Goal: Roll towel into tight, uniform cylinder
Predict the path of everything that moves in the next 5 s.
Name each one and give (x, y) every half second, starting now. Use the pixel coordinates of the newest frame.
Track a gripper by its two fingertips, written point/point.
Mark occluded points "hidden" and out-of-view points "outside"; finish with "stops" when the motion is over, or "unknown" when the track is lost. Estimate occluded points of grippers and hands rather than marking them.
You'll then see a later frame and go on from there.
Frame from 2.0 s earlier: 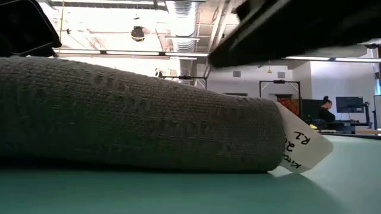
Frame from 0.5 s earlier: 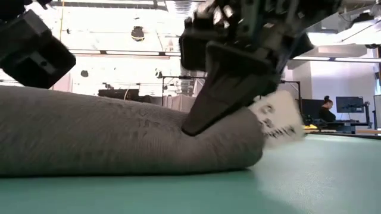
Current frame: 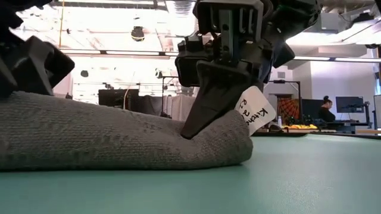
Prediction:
rolled grey towel: (116, 138) (124, 138) (124, 140) (124, 141) (125, 146) (132, 145) (136, 144) (137, 141) (138, 140) (138, 141) (147, 143)
left gripper: (18, 98)/(54, 107) (32, 133)/(48, 124) (38, 139)/(49, 128) (39, 138)/(52, 128) (39, 129)/(63, 124) (34, 106)/(70, 113) (28, 112)/(67, 115) (44, 80)/(77, 90) outside outside outside
right gripper: (186, 137)/(196, 126) (194, 101)/(204, 95) (204, 92)/(199, 86) (204, 118)/(195, 104) (207, 142)/(200, 125) (211, 133)/(212, 121) (206, 127)/(216, 121) (214, 129)/(224, 123) (213, 126)/(223, 122) (209, 124)/(220, 121) (220, 124)/(230, 120)

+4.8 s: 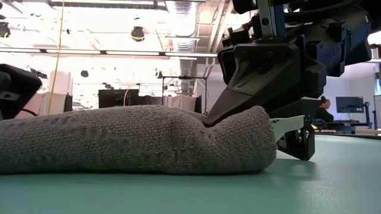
rolled grey towel: (138, 141) (161, 146) (170, 140) (165, 134) (161, 127) (156, 127) (158, 134) (158, 134) (162, 138) (164, 138) (166, 137)
left gripper: outside (3, 134)/(36, 131) (33, 116)/(65, 110) (45, 106)/(71, 104) (58, 96)/(76, 98) (56, 90)/(73, 95) (50, 105)/(73, 108) (58, 64)/(89, 63) (107, 115)/(124, 111) (121, 133)/(132, 127) (124, 136)/(132, 128)
right gripper: (207, 124)/(217, 121) (239, 124)/(250, 119) (333, 128)/(310, 116) (283, 115)/(264, 105) (233, 102)/(219, 93) (216, 117)/(210, 104) (218, 140)/(220, 122) (216, 142)/(220, 125) (215, 143)/(221, 126) (236, 123)/(237, 110) (255, 99)/(251, 89)

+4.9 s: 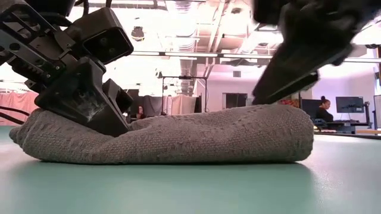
rolled grey towel: (166, 137) (166, 137) (165, 138) (163, 139) (175, 137) (189, 134) (197, 132) (196, 132) (219, 136) (232, 138) (232, 135)
left gripper: (124, 136)/(132, 128) (125, 136)/(133, 128) (125, 133)/(133, 126) (126, 128)/(134, 121) (101, 98)/(118, 98) (69, 61)/(98, 71) (66, 51)/(100, 64) (104, 83)/(133, 86) (127, 123)/(142, 116) (141, 140)/(146, 129) (141, 122)/(145, 117)
right gripper: (257, 104)/(253, 94) (249, 79)/(245, 71) (248, 98)/(241, 85) (253, 147)/(240, 124) (258, 149)/(251, 129) (263, 140)/(265, 126) (266, 134)/(273, 124) (264, 133)/(271, 124) (274, 133)/(282, 123) (292, 129)/(296, 119) (323, 120)/(313, 109)

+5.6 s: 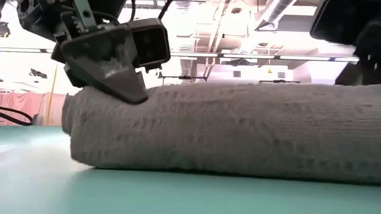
rolled grey towel: (232, 131) (247, 133) (244, 137) (245, 139) (246, 141) (247, 143) (244, 141) (241, 141) stops
left gripper: (142, 101)/(143, 104) (155, 131)/(151, 128) (149, 120)/(150, 119) (148, 124)/(152, 122) (147, 127)/(154, 124) (146, 131)/(156, 127) (141, 131)/(150, 128) (140, 130)/(149, 127) (132, 111)/(146, 110) (122, 88)/(143, 89) (103, 111)/(133, 103)
right gripper: (360, 110)/(333, 98) (372, 48)/(351, 39) (267, 125)/(277, 119) (270, 128)/(280, 122) (274, 130)/(283, 124) (277, 133)/(286, 127) (301, 67)/(300, 62) (321, 108)/(290, 93) (319, 129)/(293, 112) (312, 139)/(300, 121) (305, 144)/(303, 126)

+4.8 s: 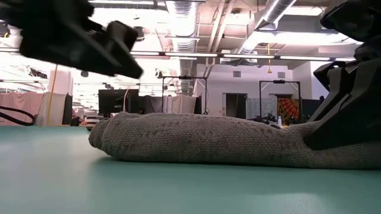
rolled grey towel: (238, 141) (243, 141) (248, 136) (228, 115) (234, 126) (239, 137) (242, 141) (243, 139) (245, 137) (246, 138) (247, 140)
left gripper: (116, 74)/(141, 76) (101, 148)/(132, 130) (137, 136)/(147, 123) (113, 85)/(126, 87) (143, 91)/(147, 94) (174, 97)/(167, 100) (189, 94)/(174, 100) (194, 85)/(170, 95) (199, 75)/(167, 91) (199, 88)/(176, 99) (194, 116)/(193, 117)
right gripper: (307, 144)/(305, 126) (302, 144)/(301, 126) (306, 131)/(308, 117) (327, 82)/(336, 84) (326, 105)/(335, 105) (325, 128)/(334, 126) (323, 135)/(332, 132) (321, 131)/(330, 129) (319, 127)/(328, 126) (317, 125)/(326, 124) (316, 124)/(325, 122)

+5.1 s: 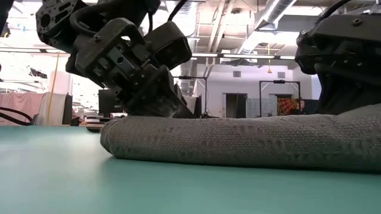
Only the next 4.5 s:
rolled grey towel: (247, 140) (248, 140) (248, 140) (249, 140) (217, 147) (218, 141) (238, 136) (247, 138) (255, 138) (256, 135)
left gripper: (193, 122)/(196, 120) (194, 123)/(196, 121) (194, 124)/(196, 122) (193, 125)/(196, 122) (166, 123)/(175, 121) (106, 61)/(138, 64) (103, 45)/(138, 49) (145, 86)/(165, 87) (178, 119)/(186, 118) (174, 121)/(185, 119)
right gripper: (316, 124)/(324, 122) (328, 134)/(324, 121) (340, 145)/(324, 120) (346, 150)/(329, 118) outside outside outside outside (371, 110)/(368, 101) (335, 65)/(330, 58)

